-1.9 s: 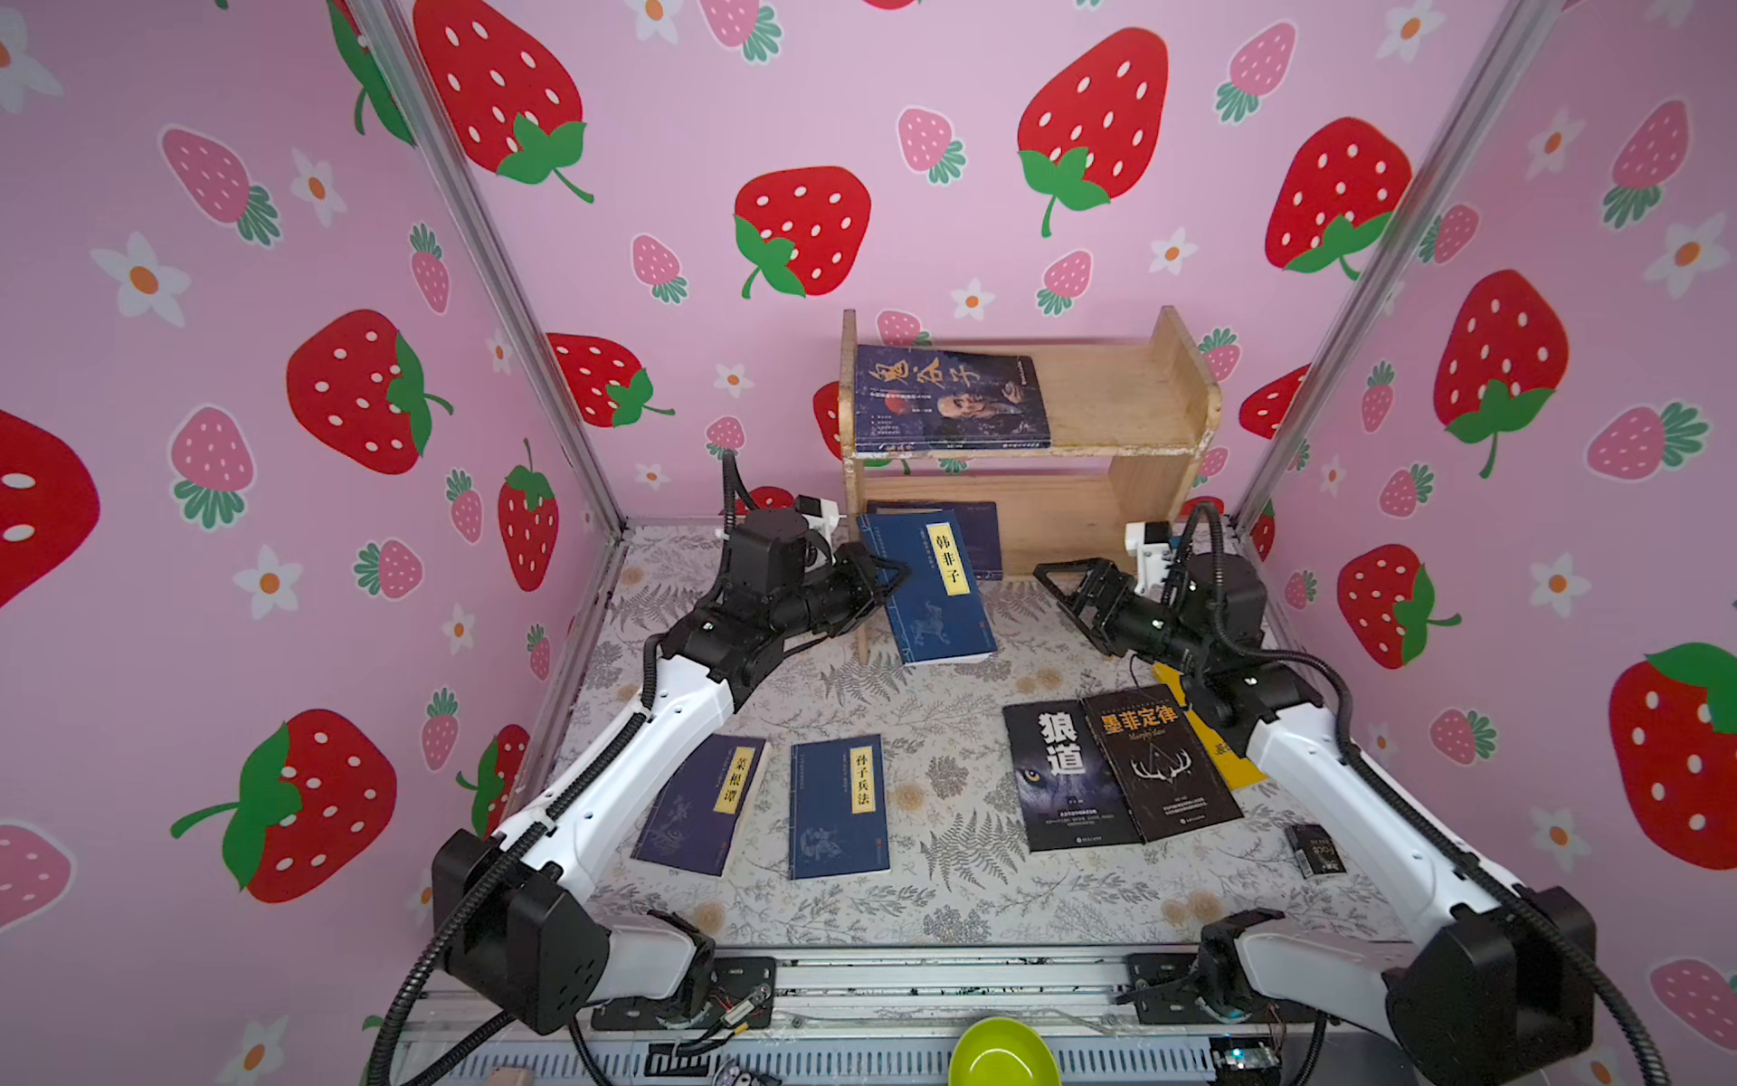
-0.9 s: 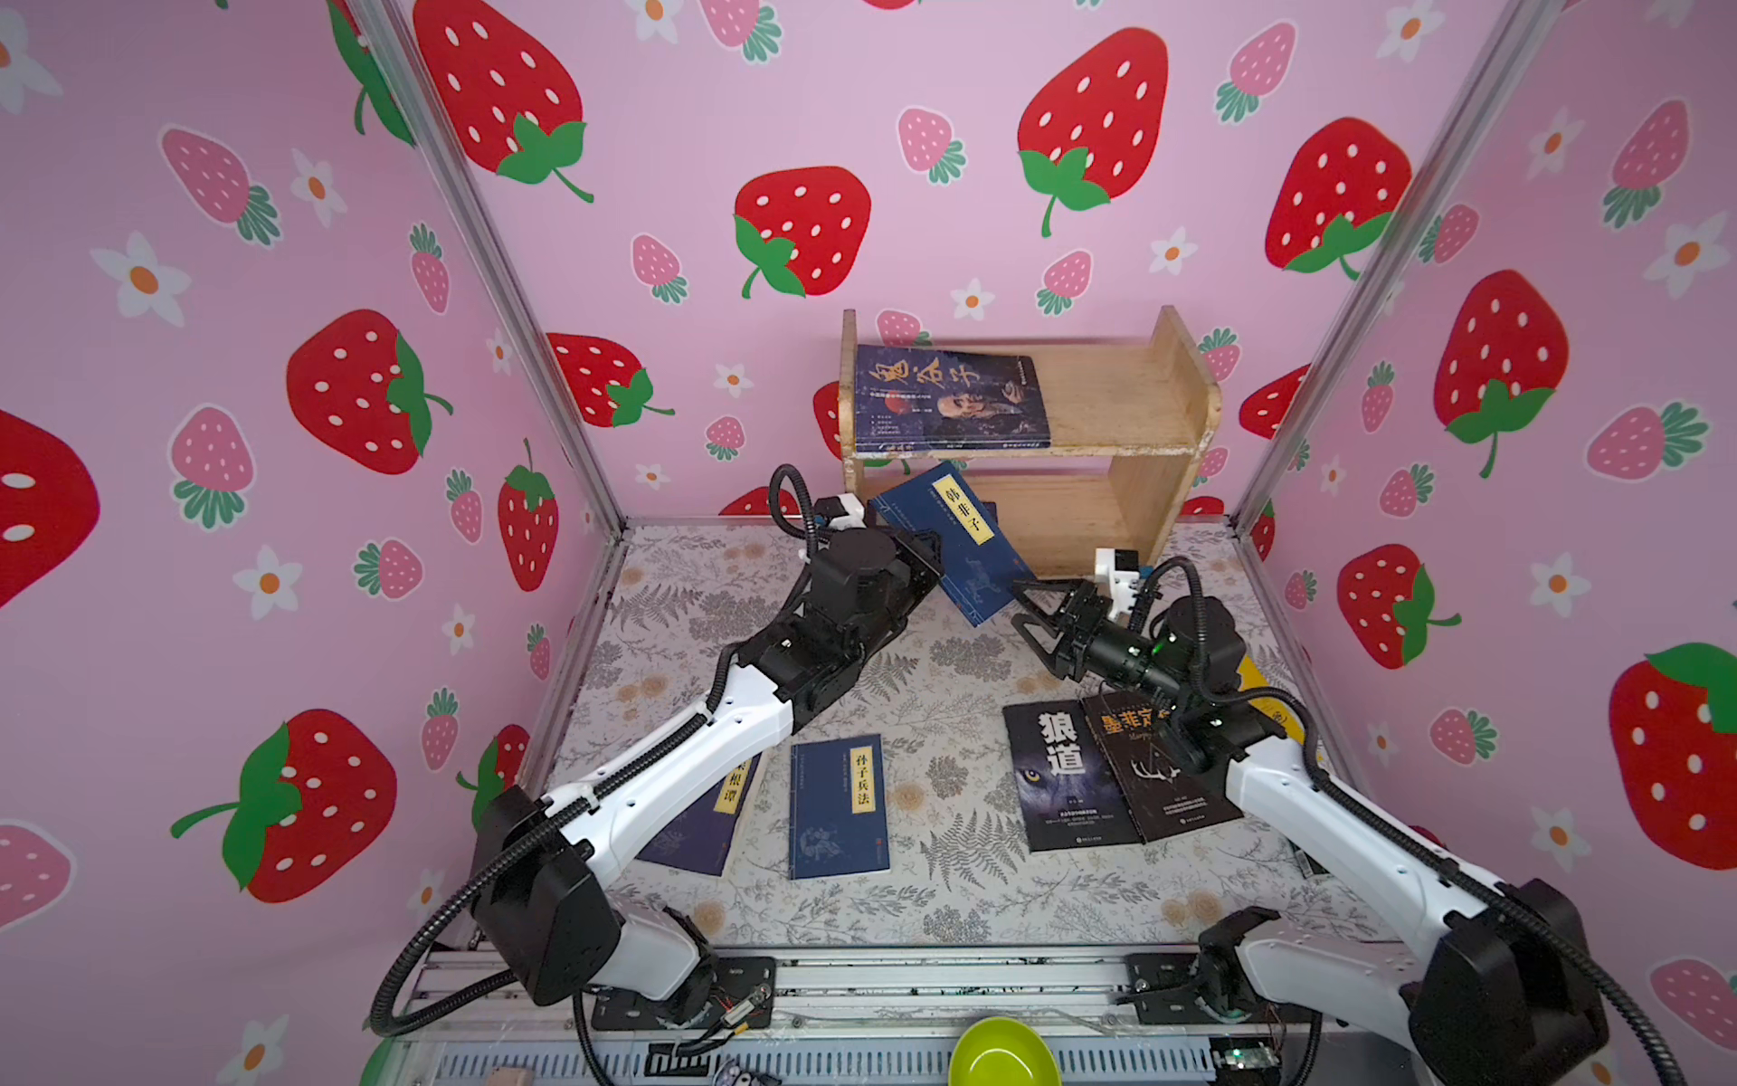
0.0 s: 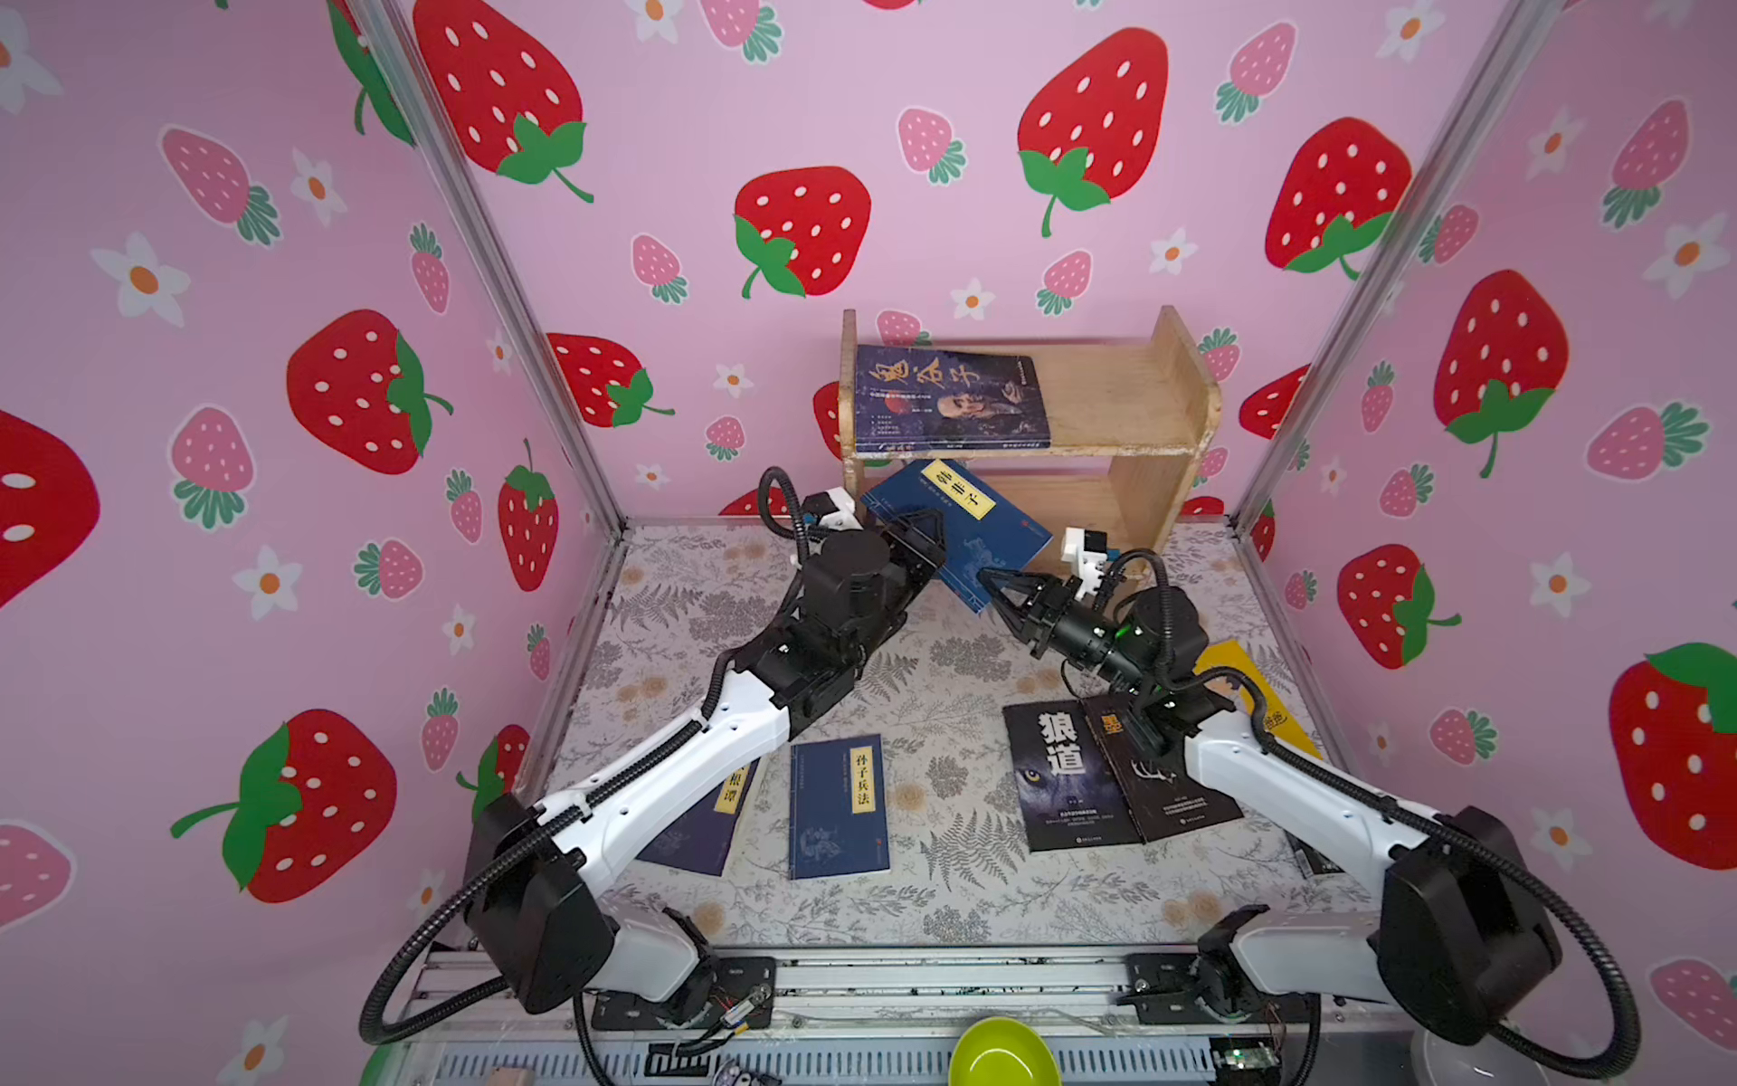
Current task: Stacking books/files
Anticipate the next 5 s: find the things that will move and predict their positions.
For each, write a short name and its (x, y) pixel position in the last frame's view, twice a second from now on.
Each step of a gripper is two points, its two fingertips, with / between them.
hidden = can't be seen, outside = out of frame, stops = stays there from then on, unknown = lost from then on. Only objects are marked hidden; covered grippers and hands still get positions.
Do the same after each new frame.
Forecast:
robot's left gripper: (922, 533)/(939, 512) (812, 565)/(847, 528) (763, 604)/(799, 565) (777, 606)/(813, 567) (824, 582)/(874, 558) (831, 585)/(881, 563) stops
robot's right gripper: (983, 572)/(982, 575) (991, 554)/(993, 557) (989, 550)/(991, 552) (997, 563)/(999, 565) (1004, 563)/(1007, 567) (1010, 538)/(1019, 554) (1023, 542)/(1027, 556) (1015, 528)/(1020, 548) (1019, 518)/(1024, 538) (1014, 509)/(1015, 513) (1032, 503)/(1033, 507)

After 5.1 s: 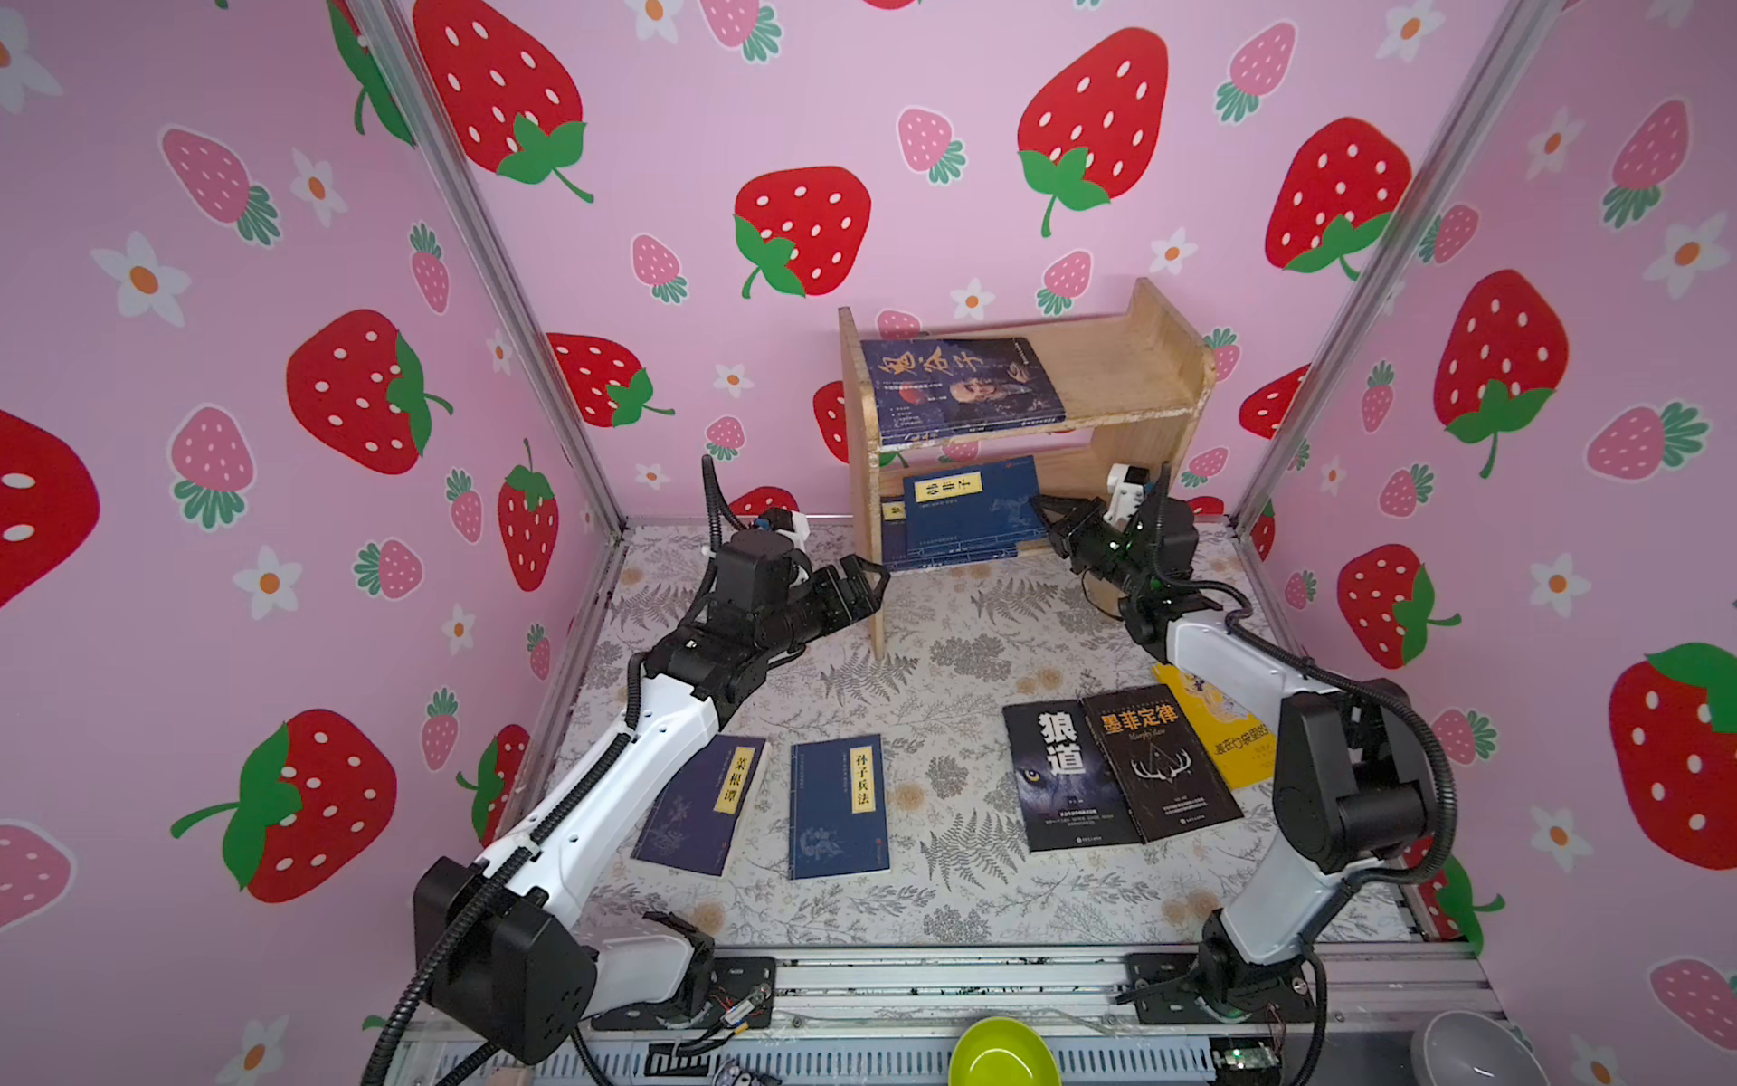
robot's left gripper: (839, 597)/(888, 574) (838, 598)/(886, 574) (835, 606)/(883, 581) (836, 605)/(884, 580) (836, 605)/(884, 580) (837, 605)/(884, 580) (836, 605)/(884, 580) (828, 608)/(879, 585) (811, 609)/(863, 584) stops
robot's right gripper: (1032, 499)/(1033, 502) (1012, 503)/(1013, 507) (1004, 504)/(1005, 508) (1001, 509)/(1002, 513) (993, 501)/(999, 513) (992, 492)/(1008, 508) (989, 490)/(1007, 505) (994, 500)/(1015, 513) (978, 508)/(1000, 521) (990, 493)/(1027, 511) (985, 505)/(1018, 521)

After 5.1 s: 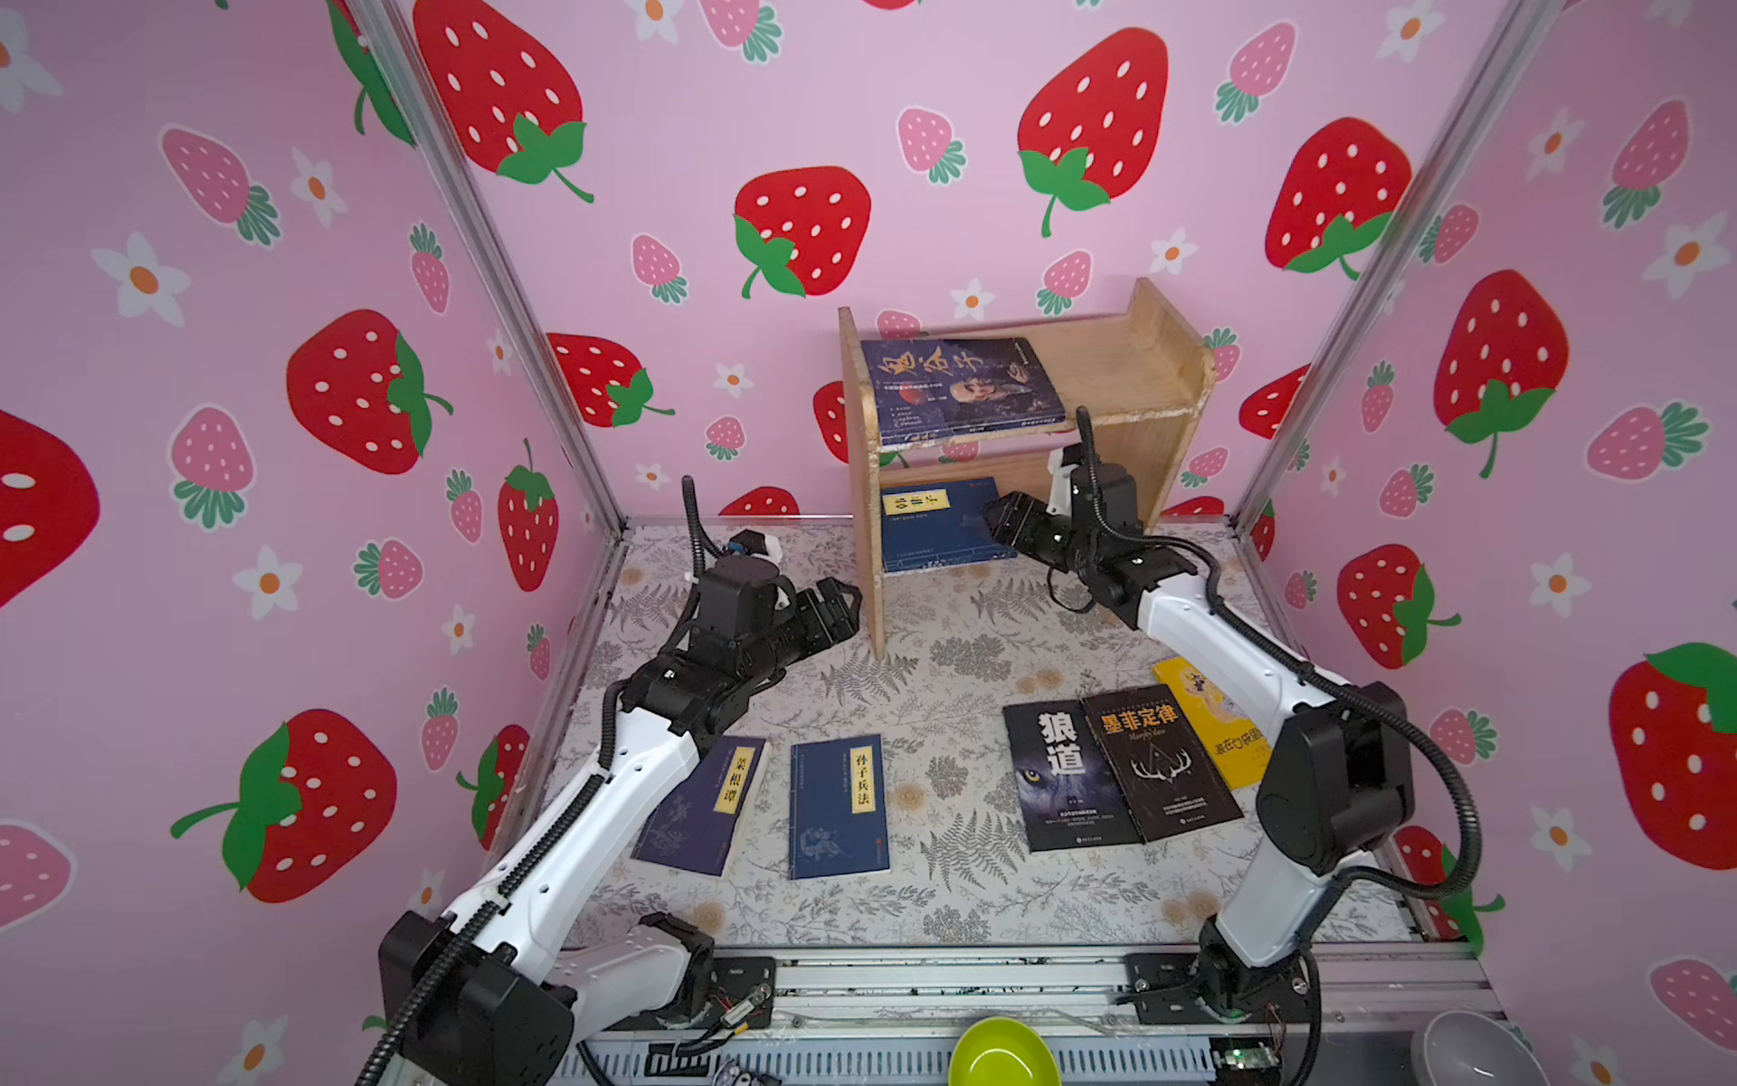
blue book with yellow label: (839, 806) (839, 806) (839, 806) (839, 806) (839, 806) (868, 801) (894, 798) (901, 798) (897, 797) stops
robot's left gripper: (805, 619)/(858, 594) (805, 623)/(858, 599) (776, 656)/(835, 627) (759, 788)/(819, 754) (778, 825)/(836, 791) (821, 799)/(871, 769) (845, 801)/(892, 768) (831, 803)/(882, 768) (849, 794)/(897, 762) (868, 771)/(905, 737) (906, 724)/(929, 695)
robot's right gripper: (984, 508)/(1016, 523) (978, 512)/(1009, 527) (1006, 500)/(1053, 518) (996, 643)/(1041, 652) (916, 750)/(953, 745) (902, 757)/(933, 752) (911, 751)/(928, 748) (923, 735)/(943, 730) (934, 753)/(945, 750) (937, 743)/(947, 740) (923, 739)/(934, 736)

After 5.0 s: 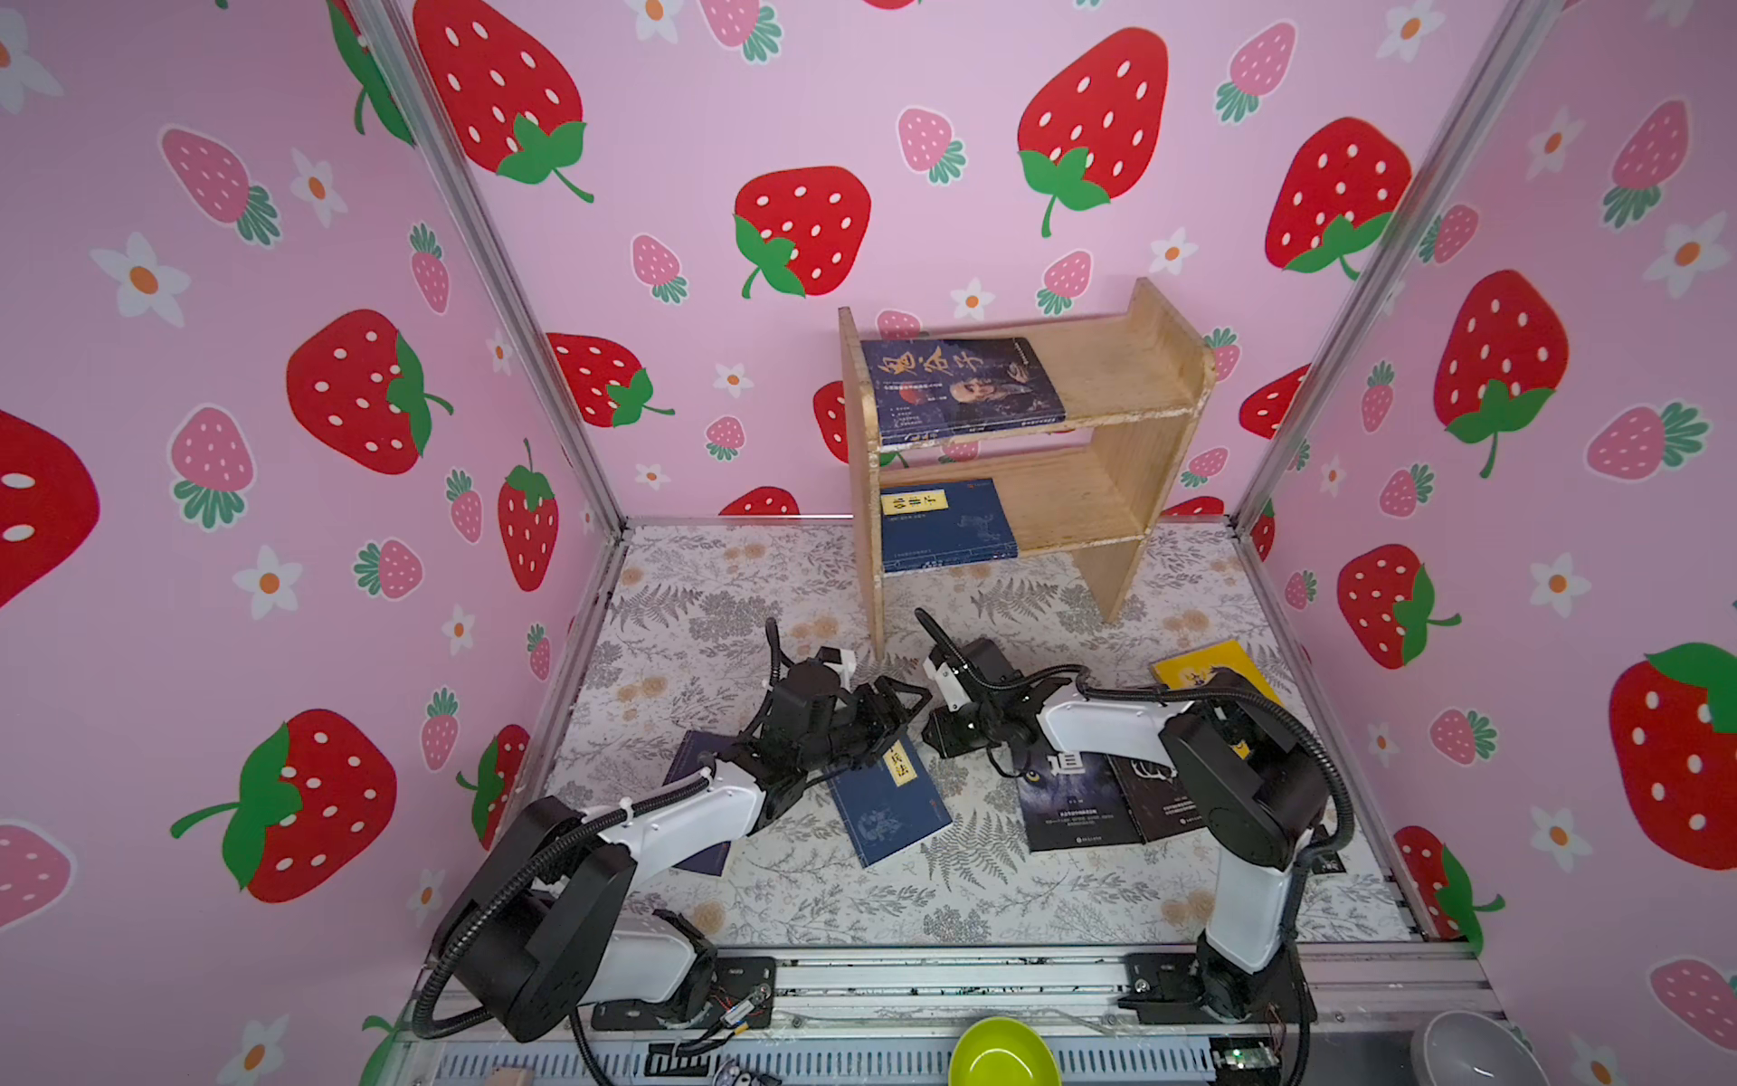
blue book with yellow label: (885, 793) (885, 789) (885, 787) (887, 780) (888, 764) (883, 753) (882, 755) (887, 736) (969, 649) (1010, 554) (1015, 532)
robot's left gripper: (906, 724)/(929, 695) (836, 770)/(873, 734) (823, 803)/(863, 767) (835, 794)/(869, 757) (851, 748)/(872, 715) (863, 733)/(874, 715) (862, 744)/(865, 740) (863, 721)/(867, 717) (944, 631)/(948, 628) (986, 543)/(990, 541) (991, 525)/(994, 522)
robot's right gripper: (923, 739)/(934, 736) (923, 743)/(948, 736) (913, 758)/(933, 751) (905, 750)/(913, 746) (904, 730)/(911, 727) (896, 739)/(904, 736) (899, 740)/(908, 736) (929, 664)/(970, 667) (1042, 611)/(1074, 640) (1074, 609)/(1087, 641) (1032, 594)/(1036, 621)

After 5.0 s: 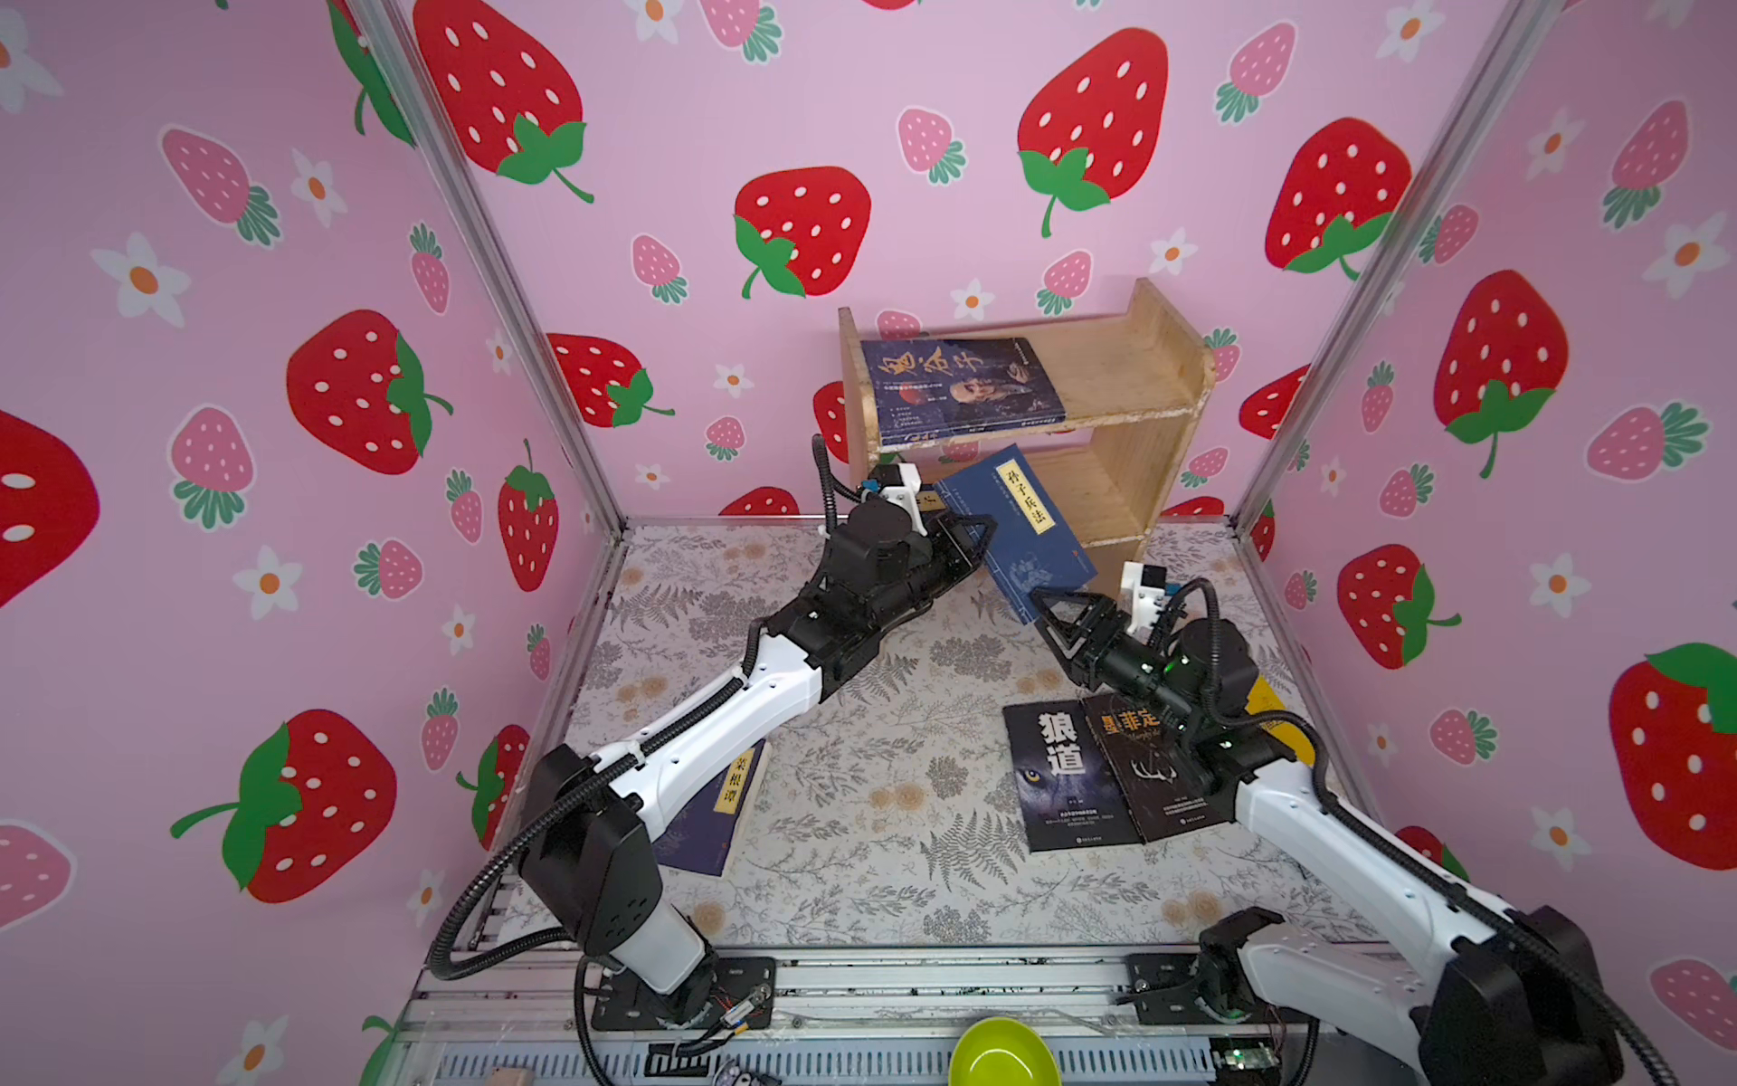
blue book with yellow label: (1015, 532) (1013, 523) (1036, 532) (1031, 541) (1026, 533) (1024, 521) (1006, 517) (985, 514) (972, 513) (964, 507) (954, 506)
robot's left gripper: (991, 525)/(994, 522) (984, 514)/(987, 511) (954, 540)/(979, 517) (951, 554)/(975, 534) (969, 550)/(972, 548) (971, 541)/(973, 538) (955, 533)/(957, 529) (940, 534)/(942, 530) (929, 548)/(942, 524) (814, 571)/(841, 524) (766, 589)/(794, 538)
robot's right gripper: (1032, 594)/(1036, 621) (1025, 571)/(1024, 577) (1059, 572)/(1057, 577) (1067, 582)/(1066, 586) (1065, 591)/(1064, 595) (1088, 572)/(1084, 603) (1063, 549)/(1061, 578) (1048, 531)/(1046, 550) (1038, 521)/(1037, 526) (1027, 494)/(1027, 498) (997, 502)/(999, 506)

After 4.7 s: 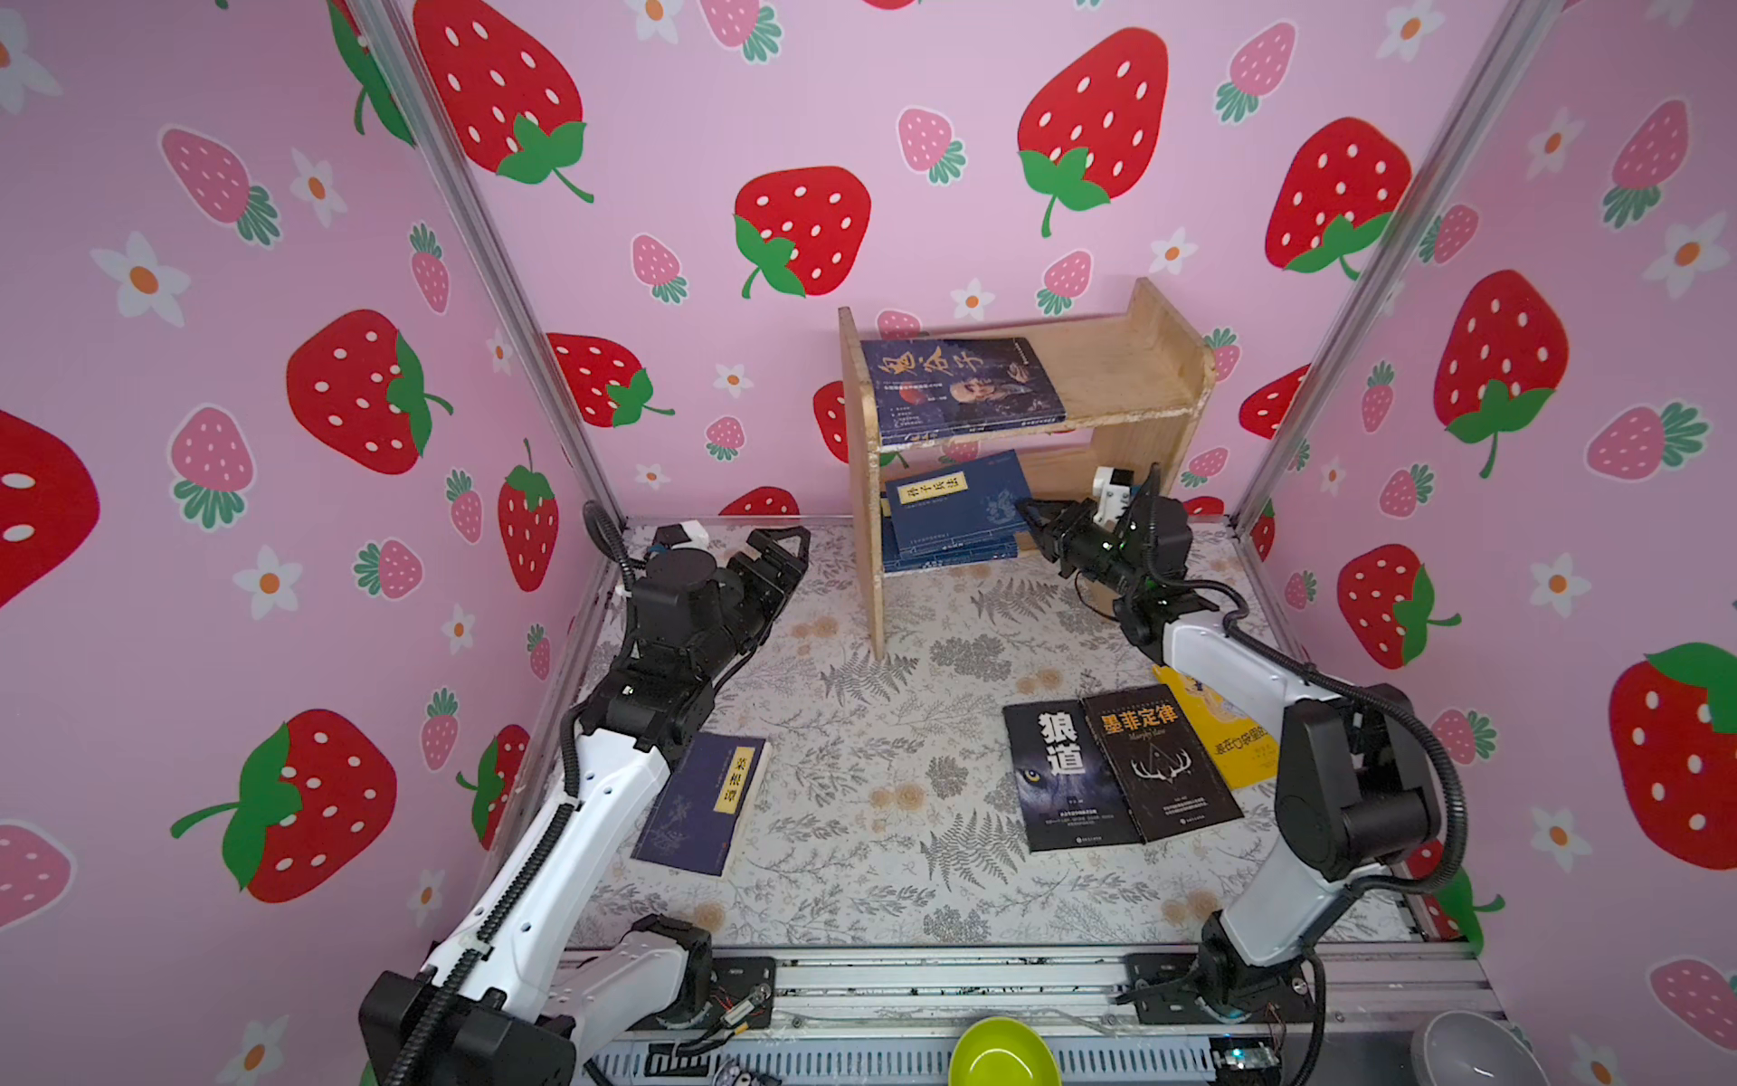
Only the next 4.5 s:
robot's left gripper: (778, 584)/(807, 533) (768, 591)/(796, 540) (774, 593)/(802, 543) (773, 594)/(801, 544) (766, 604)/(800, 556) (703, 658)/(743, 607) (713, 661)/(751, 611) (727, 648)/(762, 601) (815, 603)/(868, 592) (841, 584)/(897, 590)
robot's right gripper: (1017, 502)/(1017, 507) (998, 505)/(999, 509) (995, 511)/(998, 518) (985, 505)/(1002, 527) (987, 505)/(1016, 526) (984, 496)/(1021, 515) (984, 511)/(1023, 527) (993, 530)/(1025, 545) stops

